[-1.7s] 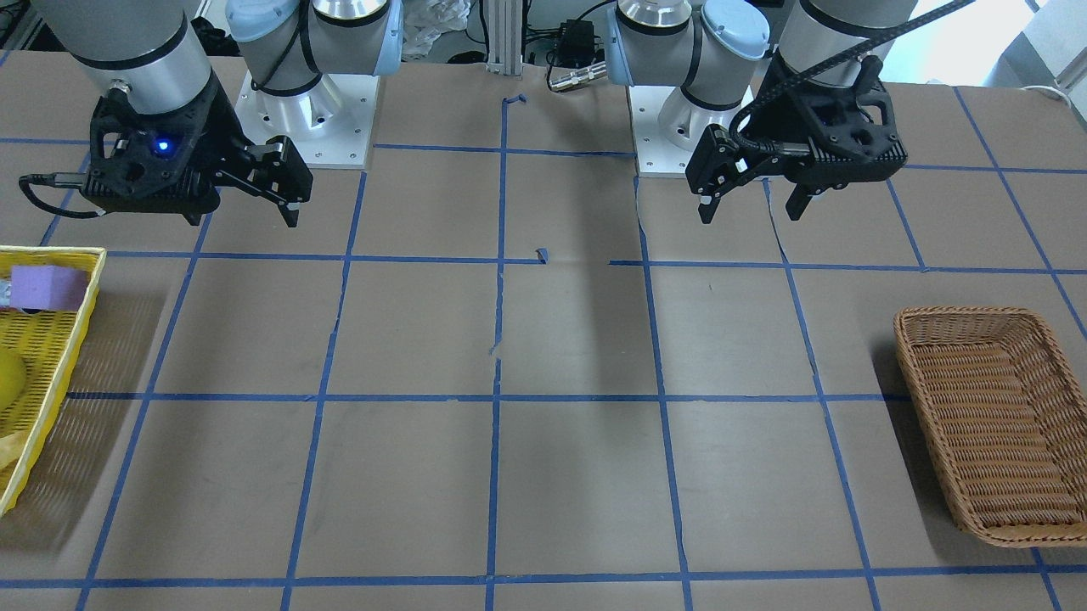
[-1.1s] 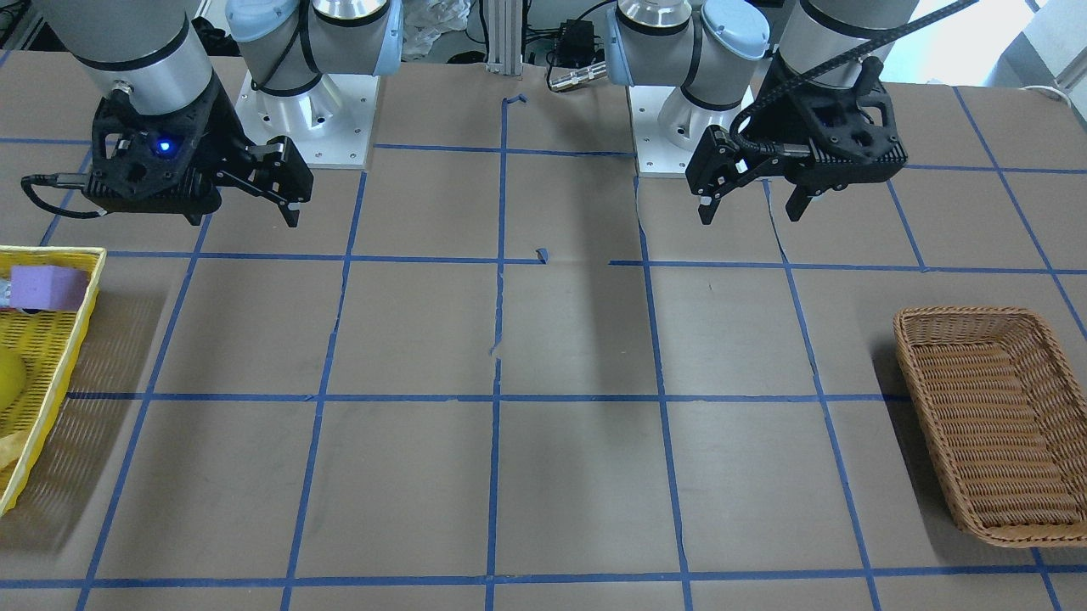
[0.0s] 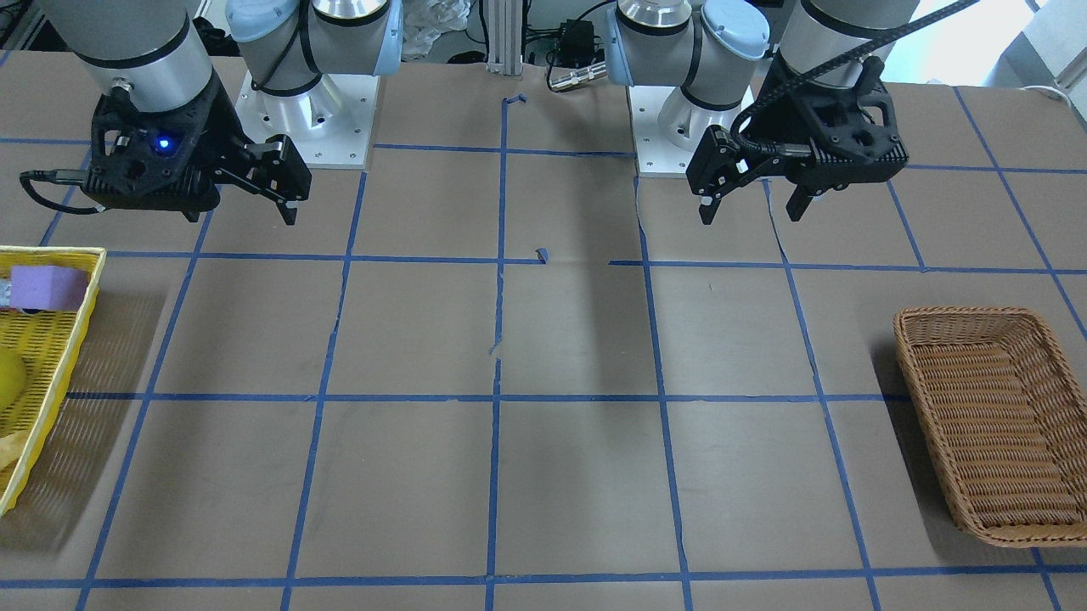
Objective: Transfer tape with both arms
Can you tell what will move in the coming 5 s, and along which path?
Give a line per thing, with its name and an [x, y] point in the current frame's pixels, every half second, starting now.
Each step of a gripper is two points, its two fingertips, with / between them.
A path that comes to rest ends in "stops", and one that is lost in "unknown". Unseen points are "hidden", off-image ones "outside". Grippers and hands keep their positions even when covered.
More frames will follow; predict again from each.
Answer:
robot's right gripper: [289, 218]/[201, 215] [287, 217]/[199, 214] [285, 219]/[196, 215] [285, 223]/[197, 220] [277, 232]/[190, 227] [148, 274]/[64, 267] outside [2, 400]/outside [22, 380]/outside [12, 371]/outside [3, 373]/outside

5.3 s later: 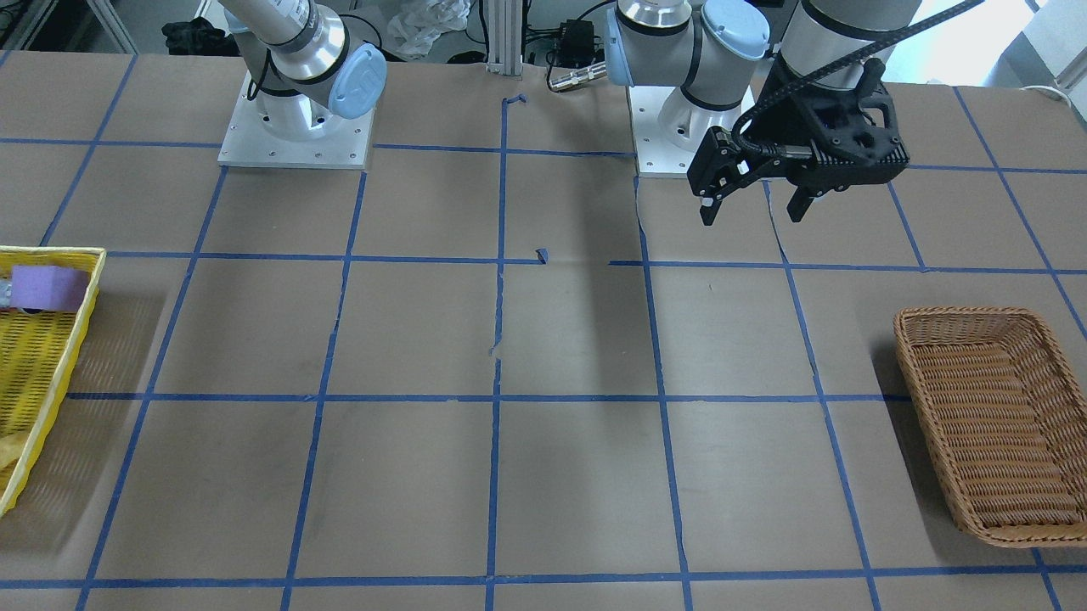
yellow tape roll: hidden hidden [342, 408] [439, 403] [486, 402] [496, 404] [498, 404] [498, 404] [510, 415] [523, 427] [586, 431]
robot's left gripper: [789, 215]/[709, 219] [789, 215]/[709, 219] [789, 215]/[709, 219] [793, 212]/[713, 216] [813, 240]/[735, 248] [793, 302]/[725, 321] [649, 322]/[610, 366] [534, 361]/[500, 407] [550, 368]/[509, 406] [546, 381]/[526, 395] [601, 416]/[588, 423]
robot's right gripper: outside [91, 366]/[72, 365] [414, 391]/[399, 389] [513, 388]/[498, 386] [535, 396]/[520, 394] [537, 390]/[485, 386] [390, 343]/[314, 342] [311, 264]/[229, 267] [294, 265]/[208, 265] [291, 244]/[203, 243] [291, 233]/[203, 231]

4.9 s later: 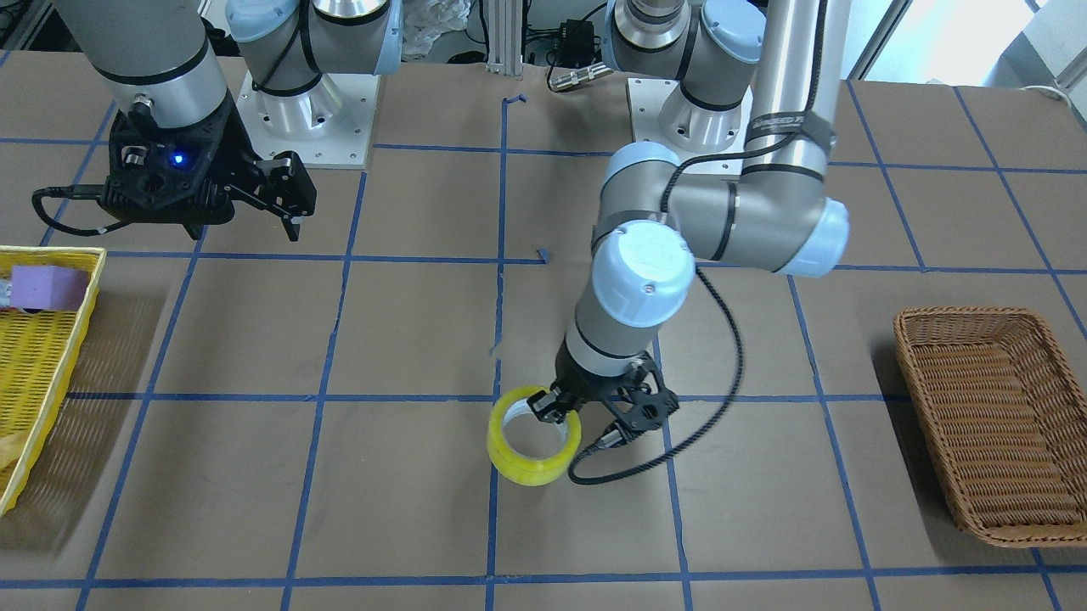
yellow tape roll: [533, 436] [718, 419] [903, 402] [1006, 400] [1000, 419] stops
robot's left gripper: [568, 407]/[556, 414] [746, 416]/[731, 421] [1000, 389]/[983, 387] [1066, 408]/[1051, 404] [1084, 423]/[1034, 411] [1026, 369]/[933, 353] [848, 246]/[754, 243] [793, 196]/[704, 189] [781, 194]/[694, 184] stops

